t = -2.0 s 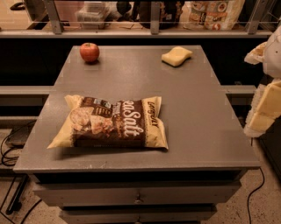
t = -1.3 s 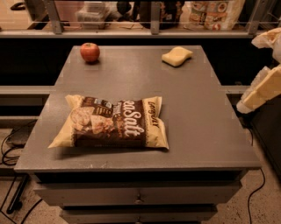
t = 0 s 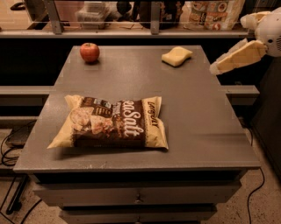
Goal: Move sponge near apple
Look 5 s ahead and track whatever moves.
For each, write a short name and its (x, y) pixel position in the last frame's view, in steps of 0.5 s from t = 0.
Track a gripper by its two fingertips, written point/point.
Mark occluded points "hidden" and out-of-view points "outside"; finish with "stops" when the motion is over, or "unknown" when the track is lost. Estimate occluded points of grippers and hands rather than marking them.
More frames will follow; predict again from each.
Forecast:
robot gripper: (213, 70)/(243, 21) (193, 67)/(224, 23) (178, 67)/(209, 27) (172, 65)/(201, 31) (170, 65)/(199, 34) (168, 64)/(197, 37) (167, 64)/(194, 40) (165, 63)/(192, 43) (163, 63)/(189, 45) (162, 63)/(183, 47) (163, 61)/(175, 49)

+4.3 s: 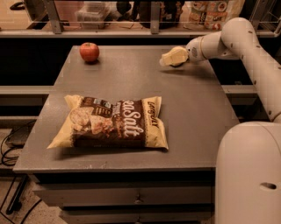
yellow sponge: (177, 56) (174, 56) (172, 55) (166, 52) (148, 46) (151, 51) (153, 55) (139, 58) (129, 57) (117, 56) (108, 57)
robot gripper: (162, 63)/(187, 46) (163, 62)/(177, 48) (164, 59)/(171, 49) (159, 55)/(165, 46) (143, 48)/(149, 39) (145, 53)/(151, 44) (147, 58)/(152, 49) (133, 60)/(139, 51) (123, 60)/(128, 50) (111, 60)/(116, 50) (102, 61)/(107, 51)

